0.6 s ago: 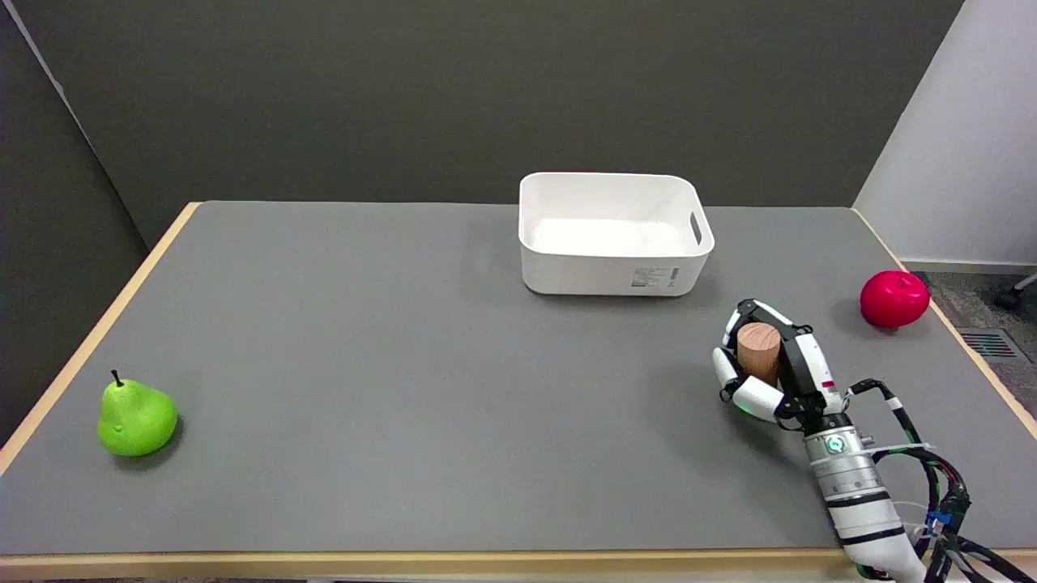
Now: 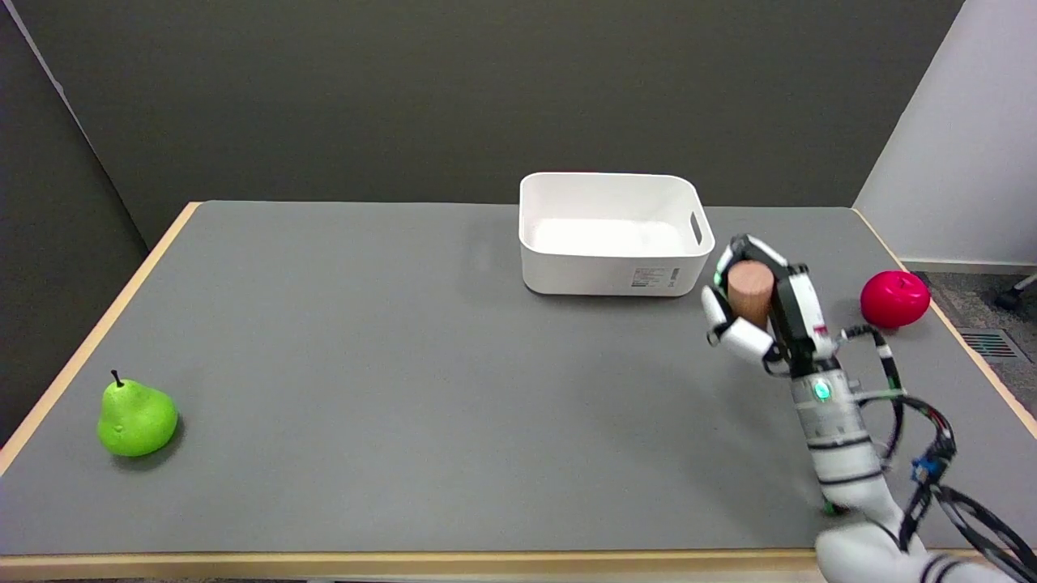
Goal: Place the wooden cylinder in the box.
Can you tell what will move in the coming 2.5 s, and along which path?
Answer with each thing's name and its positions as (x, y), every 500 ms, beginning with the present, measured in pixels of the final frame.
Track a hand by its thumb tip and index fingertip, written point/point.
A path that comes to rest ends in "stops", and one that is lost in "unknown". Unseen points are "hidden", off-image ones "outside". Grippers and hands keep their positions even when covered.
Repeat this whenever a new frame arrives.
wooden cylinder: (749, 296) (695, 193) (671, 160) (684, 188) (675, 209) (677, 249)
white robot hand: (707, 291)/(719, 274) (658, 191)/(668, 168) (637, 155)/(648, 138) (654, 175)/(667, 154) (650, 173)/(667, 141) (640, 147)/(669, 110)

